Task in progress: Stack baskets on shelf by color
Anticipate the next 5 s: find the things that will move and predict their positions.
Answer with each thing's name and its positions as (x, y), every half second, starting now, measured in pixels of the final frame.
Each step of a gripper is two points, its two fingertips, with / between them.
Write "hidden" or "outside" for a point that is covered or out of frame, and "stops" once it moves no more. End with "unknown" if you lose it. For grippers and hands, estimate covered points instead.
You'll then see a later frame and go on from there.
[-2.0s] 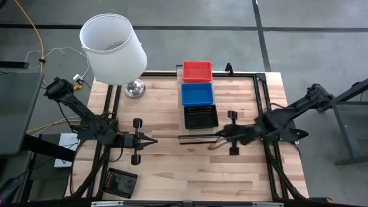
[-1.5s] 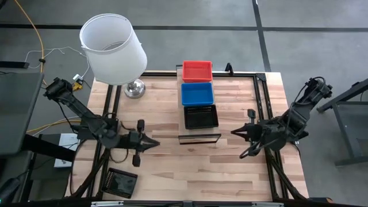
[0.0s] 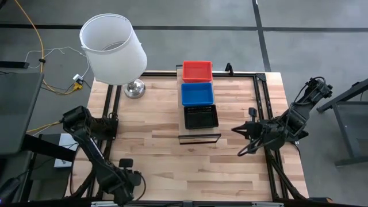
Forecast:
black plastic basket: (120, 183) (128, 176) (138, 167) (146, 161) (146, 160) (146, 160) (146, 161) (150, 163) (160, 151) (174, 139) (189, 127)
robot's left gripper: (130, 179)/(130, 184) (136, 176)/(136, 176) (156, 154)/(156, 154) (142, 163)/(142, 163) (127, 164)/(130, 168) (127, 159)/(134, 162) (129, 161)/(135, 164) (138, 159)/(138, 159) (149, 135)/(149, 135) (177, 109)/(177, 109) (187, 113)/(187, 113)
robot's right gripper: (232, 130)/(232, 130) (232, 129)/(232, 129) (232, 130)/(232, 130) (232, 129)/(232, 129) (232, 129)/(232, 129) (232, 128)/(232, 128) (232, 128)/(232, 128) (232, 127)/(232, 127) (232, 124)/(232, 124) (233, 113)/(233, 113) (235, 109)/(235, 109)

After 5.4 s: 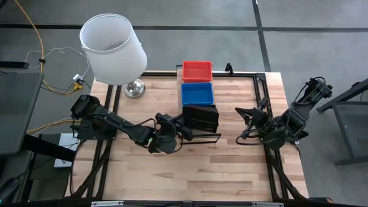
robot's left gripper: (186, 112)/(186, 112) (185, 111)/(185, 112) (185, 111)/(189, 113) (178, 116)/(180, 121) (159, 128)/(159, 128) (147, 128)/(147, 128) stops
robot's right gripper: (235, 109)/(235, 109) (235, 109)/(235, 109) (235, 109)/(235, 109) (235, 112)/(235, 112) (235, 117)/(235, 117) (240, 114)/(240, 114) (241, 122)/(241, 122) (242, 123)/(242, 123) (236, 121)/(236, 121) (231, 124)/(231, 124) (230, 123)/(230, 123)

